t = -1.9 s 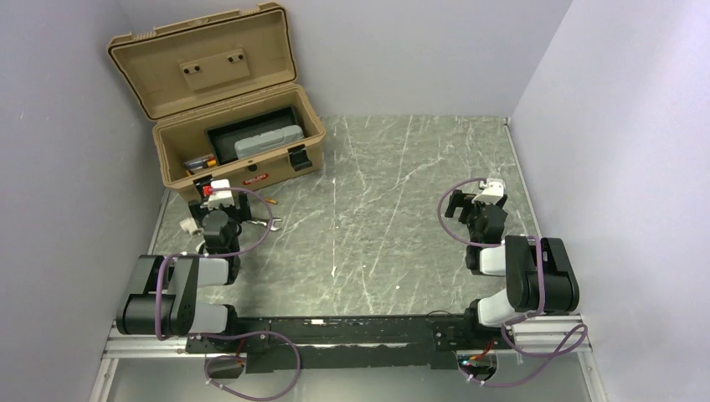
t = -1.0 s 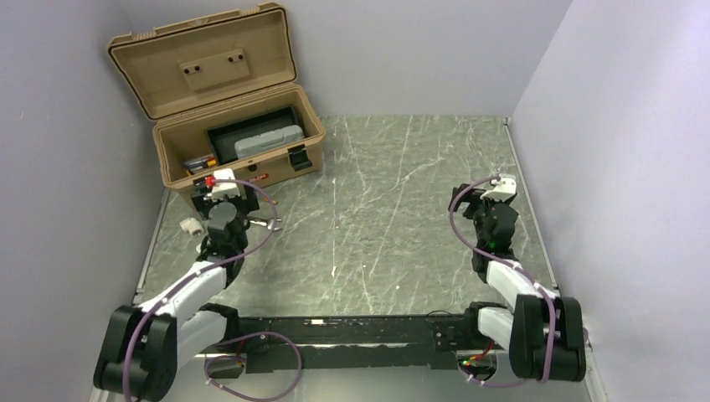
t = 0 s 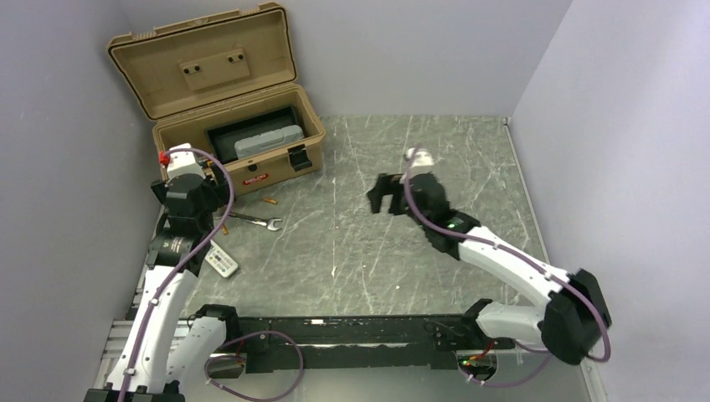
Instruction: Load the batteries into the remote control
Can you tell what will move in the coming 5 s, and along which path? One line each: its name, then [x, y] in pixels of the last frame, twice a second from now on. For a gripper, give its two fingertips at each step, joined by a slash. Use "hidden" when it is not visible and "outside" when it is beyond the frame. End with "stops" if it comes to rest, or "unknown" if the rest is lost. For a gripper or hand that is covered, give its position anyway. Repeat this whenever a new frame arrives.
white remote control: [219, 258] [216, 257] [214, 257] [213, 257] [215, 258] [215, 260] [215, 260] [215, 260] [218, 259] [247, 257] [301, 254]
robot's right gripper: [367, 194]/[397, 191] [276, 253]/[300, 234] [233, 268]/[254, 247] [221, 277]/[242, 258] [215, 278]/[236, 259] [220, 281]/[240, 257] [229, 273]/[245, 254] [230, 272]/[242, 254] [230, 269]/[239, 254] [260, 271]/[269, 256] [314, 277]/[326, 264]

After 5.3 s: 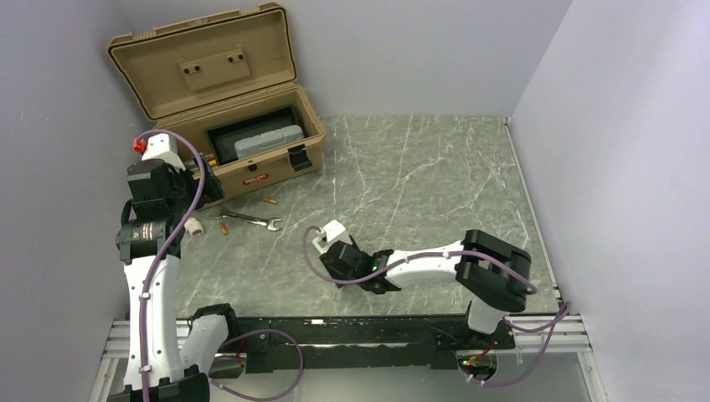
white remote control: [331, 252] [344, 246] [351, 243] stops
robot's left gripper: [182, 194]/[218, 181] [189, 193]/[223, 180] [198, 194]/[231, 182] [200, 194]/[233, 183] [213, 206]/[244, 196] [230, 223]/[259, 215] [247, 226]/[274, 219] [253, 227]/[281, 221] [225, 236]/[254, 223] [216, 240]/[234, 226] [211, 239]/[226, 225]
robot's right gripper: [336, 272]/[349, 262] [349, 262]/[368, 252] [351, 262]/[372, 250] [356, 235]/[378, 228] [359, 251]/[379, 245] [355, 250]/[374, 243] [355, 256]/[373, 250] [347, 254]/[363, 248] [351, 244]/[370, 236] [352, 230]/[371, 220] [353, 234]/[372, 224]

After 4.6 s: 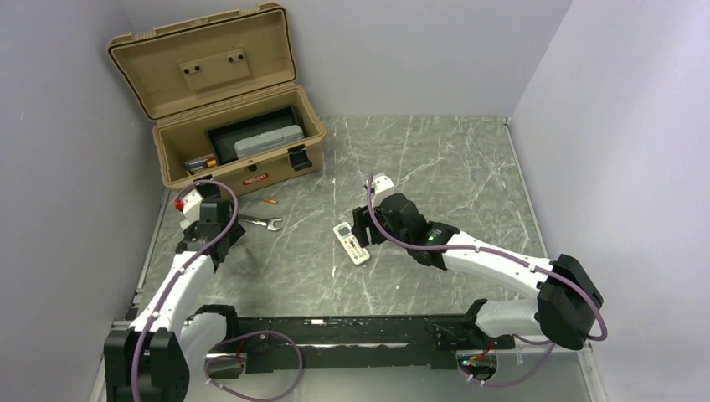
robot's left gripper: [215, 244]/[232, 229] [213, 237]/[226, 224] [217, 240]/[228, 227] [219, 237]/[227, 226] [215, 240]/[221, 230] [214, 238]/[220, 229] [215, 236]/[217, 233] [222, 233]/[223, 231] [219, 224]/[224, 218] [217, 229]/[224, 222] [210, 239]/[221, 230]
robot's right gripper: [353, 230]/[372, 220] [353, 234]/[372, 224] [353, 236]/[371, 226] [352, 238]/[370, 227] [352, 237]/[370, 227] [353, 236]/[371, 226] [353, 236]/[372, 226] [353, 235]/[372, 225] [352, 235]/[371, 225] [333, 235]/[349, 223] [286, 224]/[297, 208]

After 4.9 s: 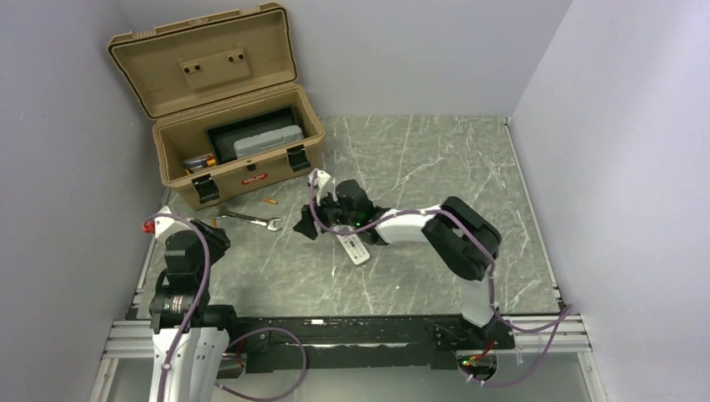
orange battery: [271, 201] [271, 201] hidden hidden hidden hidden [285, 213] [306, 231] [316, 240] [316, 242] hidden
robot's left gripper: [211, 239]/[221, 230] [211, 242]/[222, 233] [209, 241]/[221, 232] [210, 241]/[221, 231] [210, 240]/[222, 231] [210, 240]/[222, 231] [210, 240]/[222, 231] [210, 240]/[222, 231] [212, 241]/[224, 231] [212, 242]/[225, 232] [217, 252]/[228, 241]
robot's right gripper: [294, 228]/[305, 213] [271, 222]/[281, 206] [264, 213]/[275, 199] [262, 212]/[274, 199] [267, 206]/[273, 200] [269, 205]/[271, 203] [277, 211]/[279, 209] [304, 230]/[305, 228] [315, 244]/[318, 240] [312, 243]/[320, 234] [304, 237]/[312, 227]

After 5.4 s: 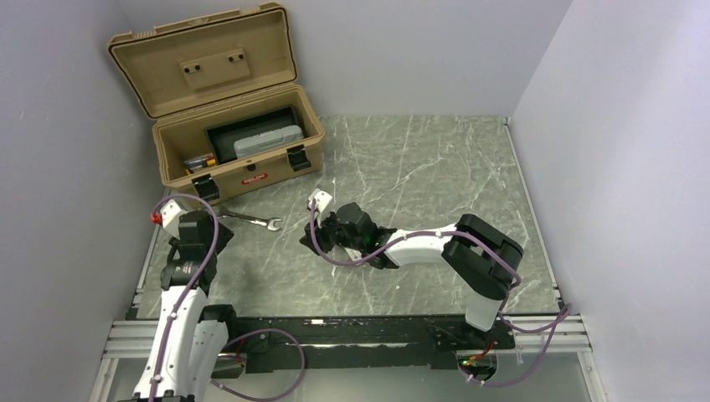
robot's left gripper: [207, 244]/[222, 229] [202, 247]/[215, 228] [196, 242]/[205, 225] [200, 239]/[205, 225] [206, 233]/[211, 221] [207, 225]/[212, 214] [213, 225]/[217, 216] [217, 224]/[220, 217] [218, 225]/[221, 220] [222, 229]/[224, 225] [228, 240]/[231, 236]
robot's right gripper: [300, 241]/[307, 231] [300, 241]/[307, 230] [299, 240]/[306, 230] [304, 233]/[311, 223] [308, 228]/[315, 219] [310, 226]/[318, 217] [313, 223]/[321, 216] [314, 223]/[321, 216] stops

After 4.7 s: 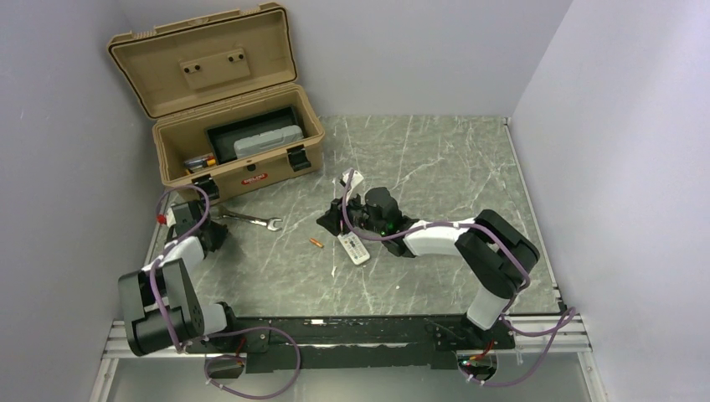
robot's left gripper: [224, 236]/[226, 232] [231, 242]/[234, 238] [218, 245]/[226, 233] [218, 242]/[226, 231] [217, 239]/[224, 230] [217, 238]/[224, 229] [218, 236]/[225, 227] [221, 233]/[227, 225] [223, 231]/[227, 226] [227, 231]/[229, 229] [246, 235]/[248, 233]

